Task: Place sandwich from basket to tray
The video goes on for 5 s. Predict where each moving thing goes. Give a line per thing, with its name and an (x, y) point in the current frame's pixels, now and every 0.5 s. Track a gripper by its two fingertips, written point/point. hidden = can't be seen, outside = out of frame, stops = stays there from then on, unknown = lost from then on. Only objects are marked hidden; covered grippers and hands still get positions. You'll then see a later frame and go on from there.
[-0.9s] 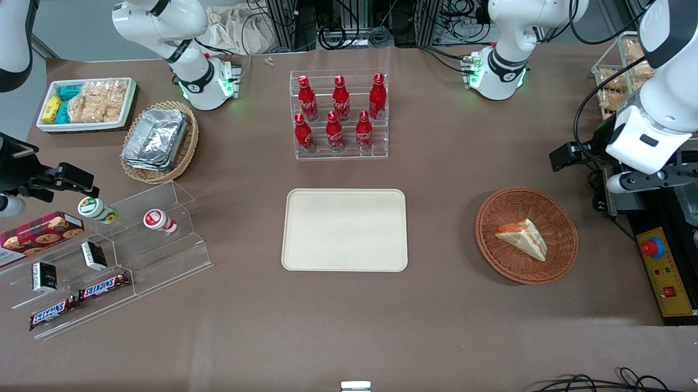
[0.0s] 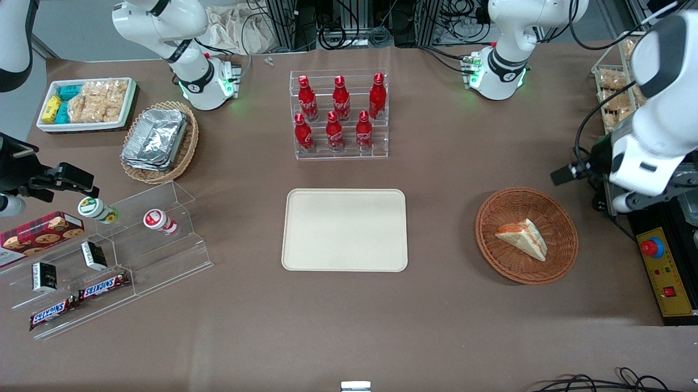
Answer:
triangular sandwich: (525, 237) (525, 237) (525, 237) (518, 236) (473, 228) (428, 219) (405, 217) (398, 219) stops
right gripper: (552, 173)/(555, 184) (524, 221)/(530, 231) (516, 239)/(523, 251) (513, 237)/(514, 250) (466, 230)/(474, 237) (420, 222)/(434, 225) (396, 220)/(413, 221) (389, 221)/(405, 222) (398, 213)/(412, 216) (429, 191)/(437, 199) (460, 169)/(462, 182)

